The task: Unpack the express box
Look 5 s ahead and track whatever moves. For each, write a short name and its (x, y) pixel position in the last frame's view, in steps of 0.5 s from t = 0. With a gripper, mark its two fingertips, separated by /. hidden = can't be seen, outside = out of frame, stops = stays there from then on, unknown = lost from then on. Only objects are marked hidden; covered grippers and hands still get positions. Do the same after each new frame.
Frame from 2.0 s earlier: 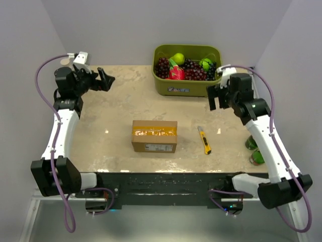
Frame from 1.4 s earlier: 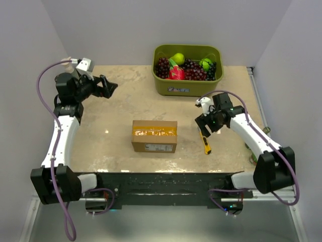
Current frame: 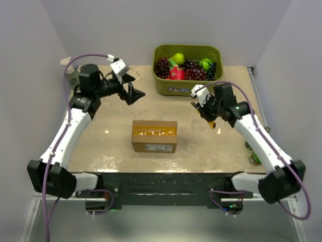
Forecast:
yellow utility knife: (205, 115) (194, 93) (193, 90) (192, 89) (191, 89) (184, 93) (175, 106) (171, 108) (171, 104) stops
robot's left gripper: (135, 79)/(145, 93) (172, 84)/(174, 101) (174, 80)/(179, 96) (180, 83)/(182, 95) (184, 90)/(184, 91) (175, 92)/(175, 92) (165, 105)/(165, 105) (159, 106)/(159, 106) (159, 103)/(159, 103) stops
robot's right gripper: (202, 116)/(204, 113) (197, 95)/(198, 90) (194, 91)/(195, 87) (192, 90)/(192, 86) (190, 90)/(191, 86) (185, 103)/(192, 81) (173, 107)/(179, 82) (165, 104)/(165, 91) (165, 109)/(165, 98) (165, 107)/(165, 99) (164, 104)/(164, 103)

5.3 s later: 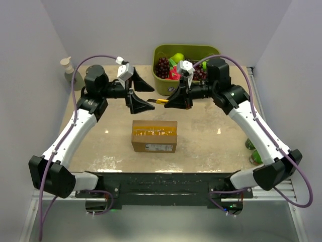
yellow utility knife: (169, 102) (162, 111) (151, 122) (149, 124) (152, 123) (151, 123) (150, 124) (153, 124) (160, 125) (166, 126) (171, 127)
robot's left gripper: (154, 90)/(154, 106) (114, 103)/(126, 111) (111, 119)/(124, 120) (127, 116)/(135, 119) (135, 118)/(140, 121) stops
robot's right gripper: (164, 104)/(165, 102) (162, 113)/(162, 111) (146, 124)/(146, 122) (146, 125)/(146, 123) (149, 125)/(149, 123) (149, 125)/(149, 122) (149, 127)/(149, 125) (153, 128)/(152, 126) (159, 128)/(159, 126) (165, 129)/(165, 127) (173, 129)/(173, 127)

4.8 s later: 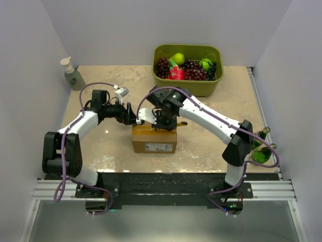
yellow utility knife: (170, 126) (173, 127) (170, 121) (172, 126) (173, 127) (176, 128) (182, 126) (186, 128) (194, 121) (195, 112) (175, 104)
robot's left gripper: (133, 117)/(141, 121) (133, 117)/(140, 122) (133, 117)/(141, 121) (133, 117)/(141, 121) (133, 117)/(141, 121) (133, 117)/(141, 121) (133, 116)/(141, 121) (133, 117)/(141, 121) (133, 117)/(141, 121) (132, 114)/(140, 120) (141, 81)/(146, 97)
robot's right gripper: (169, 129)/(169, 127) (174, 130)/(173, 128) (169, 122)/(169, 120) (172, 127)/(172, 125) (173, 128)/(173, 126) (177, 129)/(177, 127) (183, 128)/(183, 125) (189, 129)/(189, 127) (197, 131)/(196, 129) (195, 106)/(196, 104) (171, 106)/(171, 104)

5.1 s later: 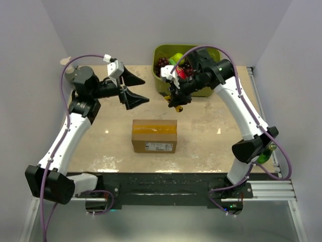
yellow utility knife: (173, 103) (171, 102) (170, 102) (170, 102) (161, 98) (158, 97) (158, 96) (158, 96) (161, 98) (174, 102) (184, 115)
robot's left gripper: (145, 82)/(149, 98) (159, 84)/(161, 101) (167, 90)/(167, 99) (167, 96)/(167, 96) (155, 89)/(155, 89) (153, 87)/(153, 87) (153, 85)/(153, 86) (152, 84)/(152, 84) (149, 80)/(150, 90) (119, 79)/(130, 88) (133, 110)/(142, 116)
robot's right gripper: (169, 105)/(169, 103) (167, 104)/(166, 102) (165, 104)/(165, 102) (165, 105)/(165, 103) (168, 102)/(168, 91) (164, 98)/(164, 89) (152, 102)/(151, 94) (148, 97)/(148, 96) (151, 103)/(151, 101) (175, 108)/(176, 106) (185, 122)/(185, 119)

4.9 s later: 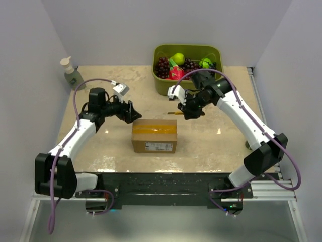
cardboard box with yellow tape: (154, 136) (154, 136) (154, 136) (154, 136) (154, 136) (154, 136) (157, 136) (161, 135) (163, 133) stops
yellow utility knife: (186, 113) (176, 124) (174, 125) (173, 122) (176, 125) (174, 125) (179, 123) (187, 121) (189, 122) (190, 123) (192, 123)
robot's left gripper: (132, 108)/(141, 115) (134, 112)/(143, 118) (134, 113)/(142, 119) (133, 113)/(142, 119) (133, 113)/(142, 119) (133, 112)/(142, 119) (134, 112)/(143, 119) (135, 108)/(143, 119) (147, 116)/(153, 126) (151, 114)/(157, 126) (156, 119)/(160, 131)
robot's right gripper: (185, 118)/(186, 116) (177, 128)/(177, 126) (175, 129)/(175, 127) (174, 126)/(174, 123) (179, 128)/(179, 126) (178, 129)/(178, 127) (186, 127)/(186, 124) (192, 125)/(192, 123) (193, 126)/(193, 124) stops

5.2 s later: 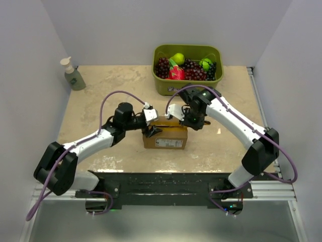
cardboard box with yellow tape: (165, 133) (167, 132) (167, 132) (167, 132) (164, 130) (160, 125) (160, 124) (163, 125) (162, 124) (155, 122) (154, 120)
yellow utility knife: (193, 123) (202, 120) (211, 117) (205, 125) (205, 124) (202, 122) (201, 121) (200, 121) (193, 119) (182, 111) (184, 100)
robot's left gripper: (158, 117)/(162, 130) (160, 115)/(164, 128) (160, 112)/(164, 126) (166, 119)/(167, 132) (161, 119)/(163, 132) (151, 108)/(154, 120) (155, 111)/(158, 123) (152, 103)/(156, 117) (128, 113)/(137, 122) (134, 119)/(141, 130) (142, 100)/(148, 116)
robot's right gripper: (197, 129)/(197, 127) (217, 125)/(217, 123) (208, 122)/(209, 121) (200, 128)/(201, 127) (203, 128)/(204, 128) (196, 129)/(196, 129) (197, 122)/(197, 122) (195, 126)/(196, 126) (188, 124)/(189, 124) (177, 114)/(178, 114) (178, 102)/(179, 102)

